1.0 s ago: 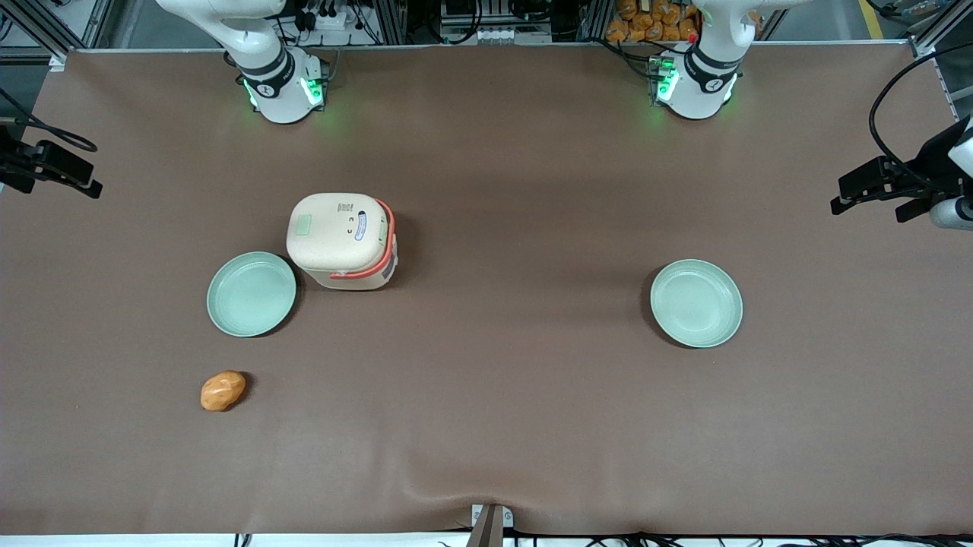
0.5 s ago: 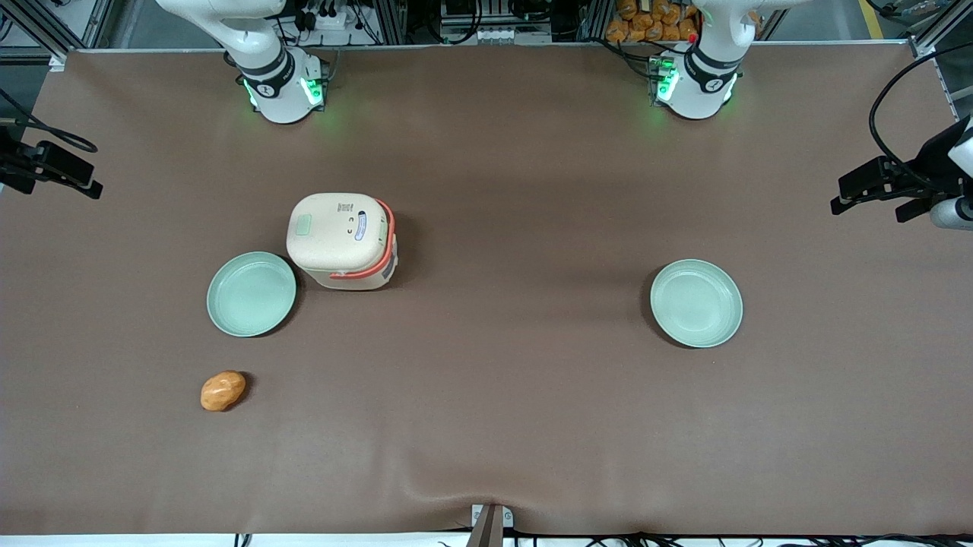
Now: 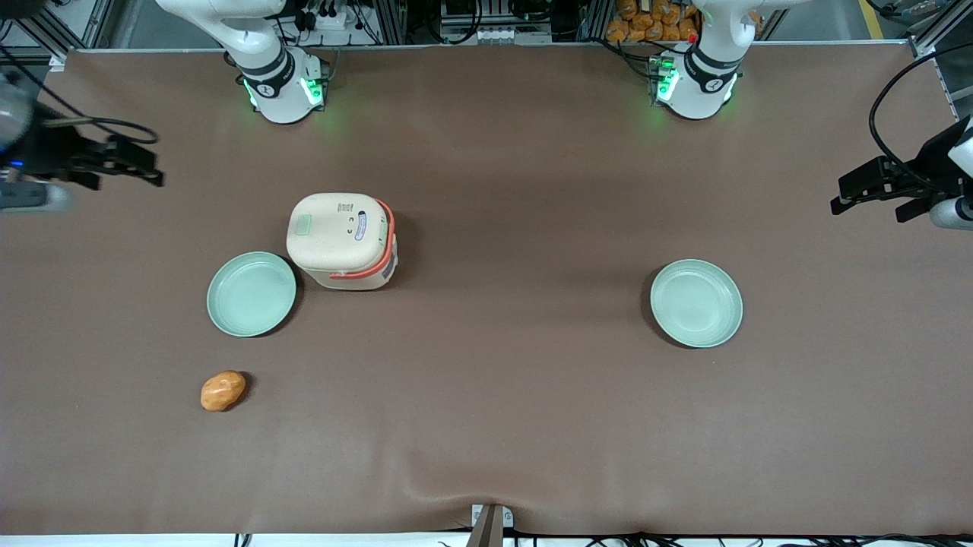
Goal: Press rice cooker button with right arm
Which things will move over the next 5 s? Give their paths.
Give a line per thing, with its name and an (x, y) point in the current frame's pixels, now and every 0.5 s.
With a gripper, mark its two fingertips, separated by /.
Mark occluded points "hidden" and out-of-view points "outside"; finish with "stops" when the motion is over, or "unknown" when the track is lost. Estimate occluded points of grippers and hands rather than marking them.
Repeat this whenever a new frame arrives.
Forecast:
left gripper: (161, 184)/(163, 175) (242, 181)/(242, 173) (267, 195)/(266, 188) (291, 209)/(290, 203) (311, 220)/(310, 214) (318, 219)/(317, 213) (321, 218)/(321, 212) (317, 215)/(317, 208) (309, 208)/(308, 202) (276, 207)/(276, 200) (217, 217)/(218, 209)

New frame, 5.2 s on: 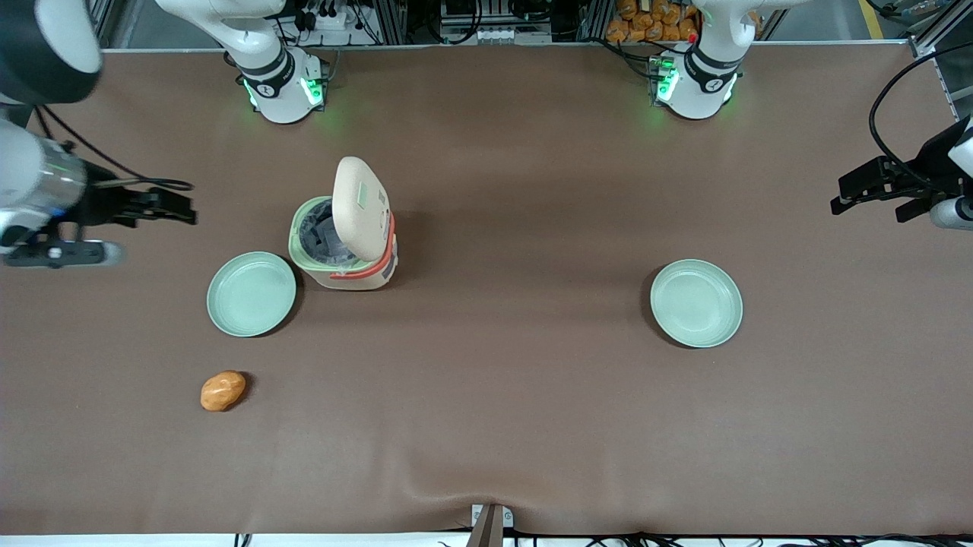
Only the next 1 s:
left gripper: (195, 222)/(196, 214) (126, 203)/(128, 194) (77, 175)/(80, 166)

